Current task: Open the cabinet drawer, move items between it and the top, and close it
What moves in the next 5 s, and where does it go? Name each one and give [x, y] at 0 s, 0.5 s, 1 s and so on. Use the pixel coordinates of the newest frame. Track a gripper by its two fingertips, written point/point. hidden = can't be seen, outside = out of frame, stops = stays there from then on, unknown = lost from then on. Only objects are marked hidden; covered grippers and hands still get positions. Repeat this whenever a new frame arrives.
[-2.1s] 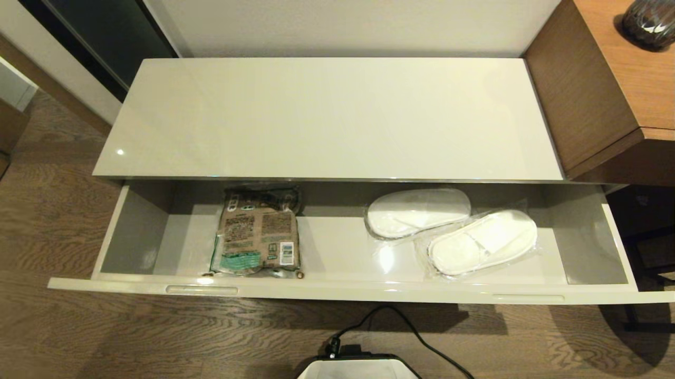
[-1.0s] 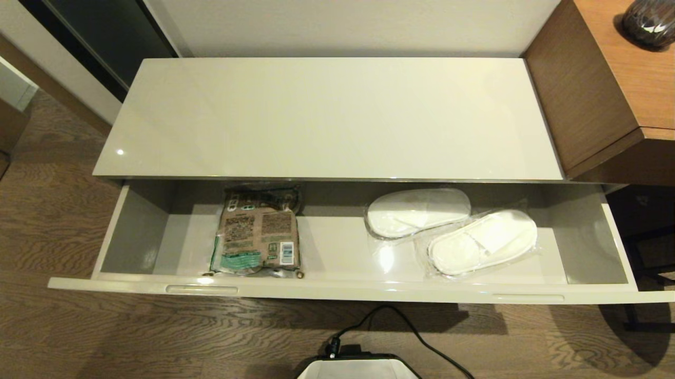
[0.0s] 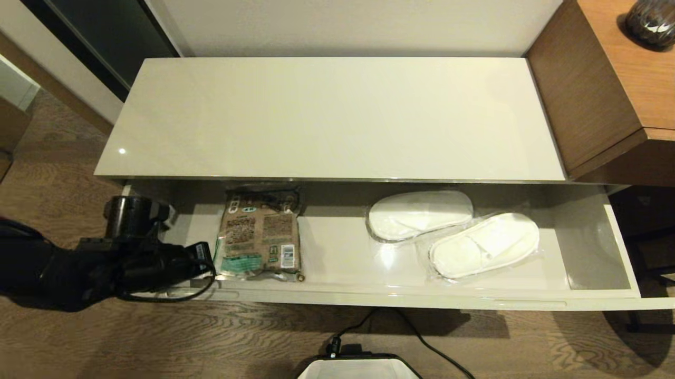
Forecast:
white cabinet drawer: [363, 242] [361, 242] [361, 242] [361, 242] [361, 243] [361, 244] [362, 246] [362, 250] [362, 258] [362, 266] [362, 268]
brown and green snack bag: [259, 234] [258, 235] [258, 235] [258, 235] [263, 236] [276, 238] [288, 241] [295, 246] [295, 253] [296, 261] [296, 263]
wrapped white slippers: [420, 216] [419, 216] [419, 216] [419, 216] [419, 216] [419, 217] [420, 218] [420, 221] [420, 228] [421, 236] [421, 238]
wrapped white slippers: [484, 246] [484, 246] [484, 246] [484, 246] [484, 247] [485, 248] [485, 249] [486, 253] [487, 261] [488, 268] [488, 271]
white tissue pack: hidden hidden hidden hidden hidden hidden hidden [260, 269] [260, 277] [260, 286] [260, 288]
robot's left gripper: [211, 269]/[213, 268] [214, 256]/[215, 256] [212, 232]/[221, 228] [200, 244]/[228, 229] [198, 247]/[231, 227] [199, 252]/[234, 231] [221, 268]/[257, 249] [239, 285]/[281, 276] [258, 291]/[301, 281] [267, 288]/[308, 276] [276, 269]/[315, 255]

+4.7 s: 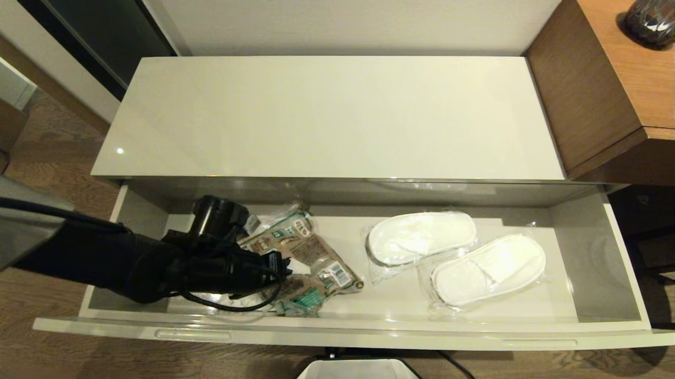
robot's left gripper: [271, 289]/[311, 275] [281, 257]/[319, 243] [271, 256]/[307, 239] [262, 258]/[296, 235] [245, 258]/[280, 233] [219, 269]/[256, 241] [188, 271]/[224, 239] [179, 275]/[216, 244] [196, 279]/[233, 250] [203, 277]/[240, 250] [213, 275]/[251, 251]

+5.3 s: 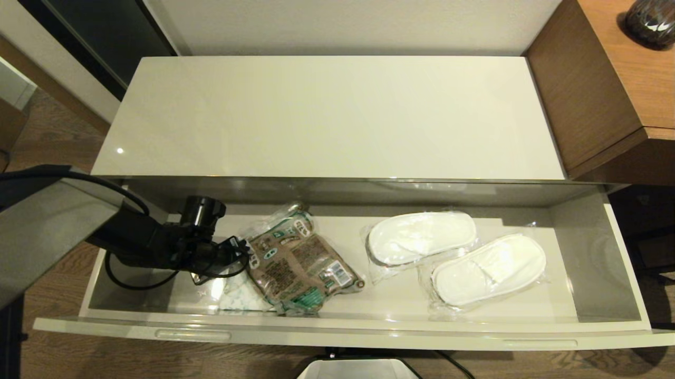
brown and green snack bag: [297, 263] [304, 264] [313, 265] [322, 265] [324, 264] [325, 264] [325, 264] [325, 264] [325, 264] [335, 266] [361, 267]
wrapped white slippers: [421, 238] [422, 239] [422, 239] [426, 238] [428, 237] [428, 237] [428, 237] [428, 237] [428, 237] [434, 237] [455, 235]
white tissue pack: [262, 288] [268, 291] [274, 293] [280, 293] [280, 293] [280, 293] [280, 293] [280, 293] [280, 293] stops
robot's left gripper: [219, 279]/[256, 257] [226, 292]/[264, 271] [232, 294]/[272, 276] [240, 293]/[281, 277] [245, 278]/[287, 268] [249, 276]/[291, 266] [248, 270]/[291, 261] [256, 262]/[296, 253] [275, 263]/[314, 255] [291, 264]/[329, 257] [323, 267]/[362, 264]

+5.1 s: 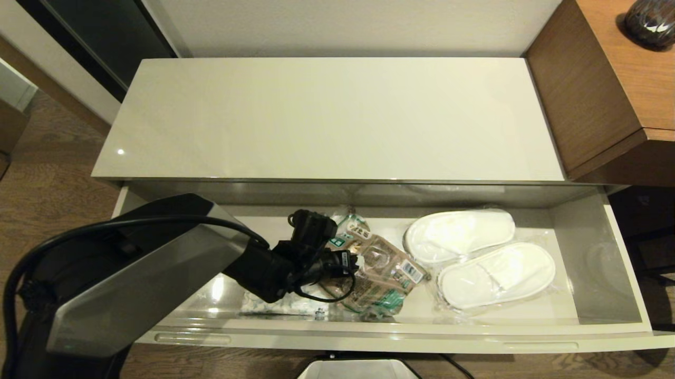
robot's left gripper: [326, 268]/[365, 265] [354, 272]/[397, 274] [384, 277]/[432, 284] [409, 281]/[461, 292] [357, 239]/[403, 239] [253, 244]/[296, 234] [193, 279]/[243, 265] [185, 299]/[235, 285] [191, 308]/[242, 298] [207, 309]/[257, 304] [230, 300]/[278, 299]

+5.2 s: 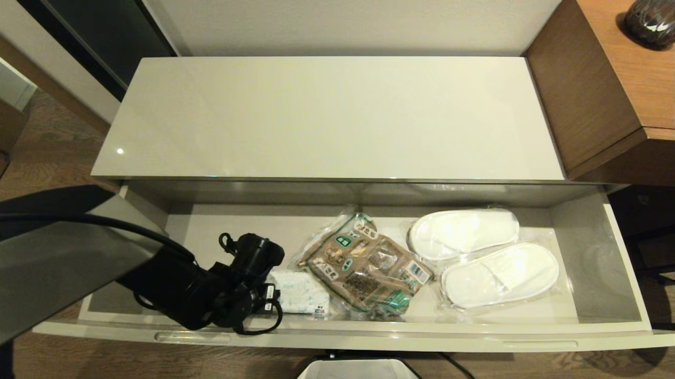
robot's left gripper: [226, 294]/[274, 298] [237, 278]/[283, 280] [254, 270]/[298, 270] [268, 270]/[310, 270] [269, 277]/[309, 277] [260, 283]/[301, 281] [254, 284]/[296, 281] [253, 282]/[295, 280] [252, 280]/[295, 278] [252, 277]/[294, 274] [244, 274]/[287, 269]

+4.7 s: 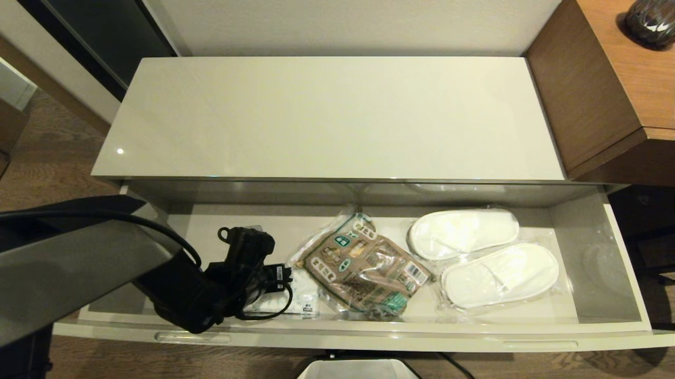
white tissue pack: [274, 294] [274, 294] [274, 294] [274, 294] [274, 294] [274, 294] [275, 293] [274, 293] [273, 292] [266, 284] [266, 283]
robot's left gripper: [251, 276]/[294, 273] [241, 273]/[283, 268] [237, 276]/[279, 270] [237, 278]/[279, 273] [239, 282]/[280, 277] [240, 284]/[281, 279] [241, 285]/[282, 280] [250, 284]/[275, 281] [256, 276]/[270, 274] [249, 245]/[251, 245] [231, 236]/[233, 236]

